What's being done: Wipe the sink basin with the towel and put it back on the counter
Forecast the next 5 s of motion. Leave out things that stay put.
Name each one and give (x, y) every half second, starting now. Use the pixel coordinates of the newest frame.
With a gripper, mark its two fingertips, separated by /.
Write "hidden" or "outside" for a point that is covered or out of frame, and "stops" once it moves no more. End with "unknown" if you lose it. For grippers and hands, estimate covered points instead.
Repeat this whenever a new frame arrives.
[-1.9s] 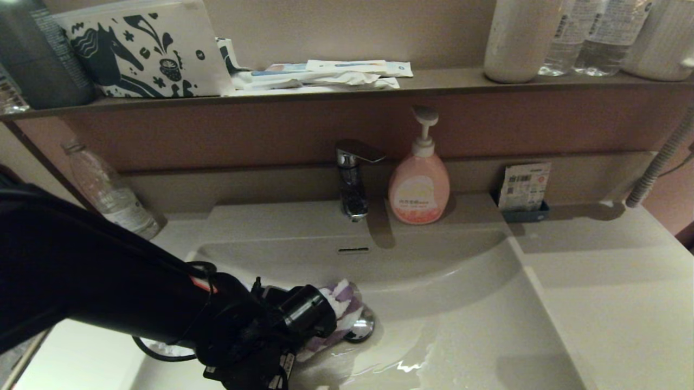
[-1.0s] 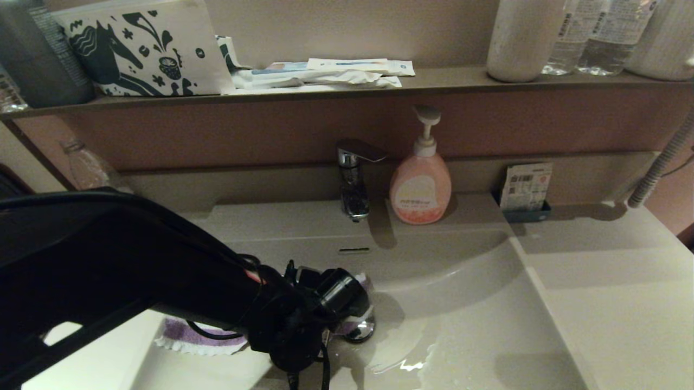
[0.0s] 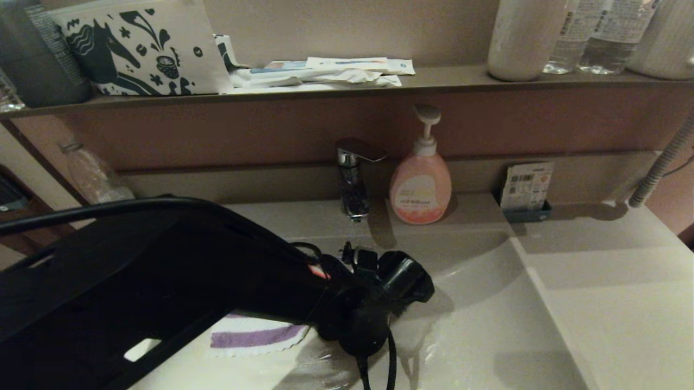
purple and white striped towel: (304, 315) (311, 314) (310, 315) (312, 317) (324, 316) (335, 324) (332, 330) (320, 330) (314, 328) (310, 325) (310, 324)
black robot gripper: (380, 302)/(388, 309) (386, 307)/(395, 314) (368, 319)/(376, 325) (375, 324)/(384, 330) (419, 330)/(428, 336) (431, 373)/(439, 380) (387, 380)/(396, 387) (331, 370)/(340, 377) (319, 350)/(327, 356) (309, 330)/(318, 337) (297, 330)/(306, 337)

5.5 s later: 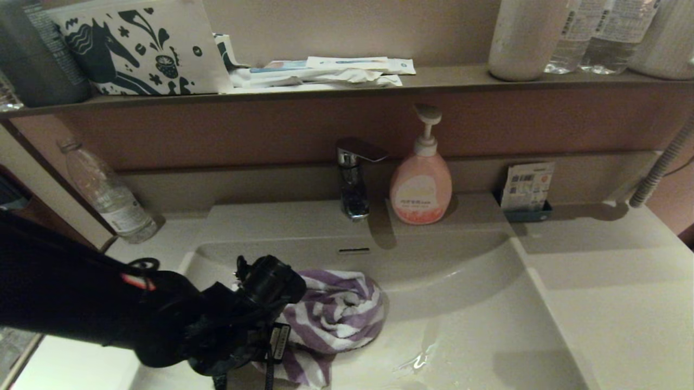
purple and white striped towel: (310, 323) (237, 309) (165, 295) (106, 284) hidden hidden (22, 328) (50, 280) (50, 296) (50, 304) (52, 308)

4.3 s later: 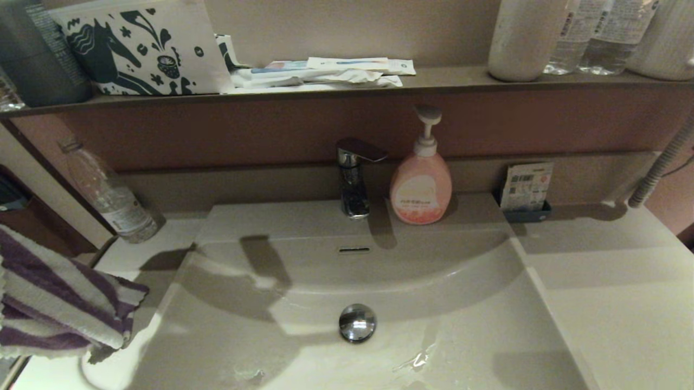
purple and white striped towel: (50, 302) (52, 308) (51, 307) (53, 307) (66, 329) (75, 348) (75, 343) (79, 339) (90, 338) (101, 339) (104, 339)
black robot gripper: outside outside outside outside outside outside outside (69, 327)/(72, 336) (81, 322)/(85, 331) (98, 329)/(101, 339) (109, 324)/(113, 334)

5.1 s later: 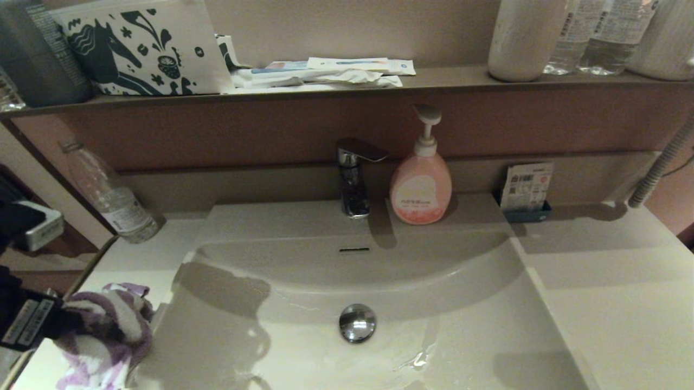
black robot gripper: (112, 321)/(115, 330) (92, 309)/(95, 323) (96, 299)/(102, 319) (96, 296)/(110, 314) (78, 288)/(93, 298) outside outside outside outside outside outside

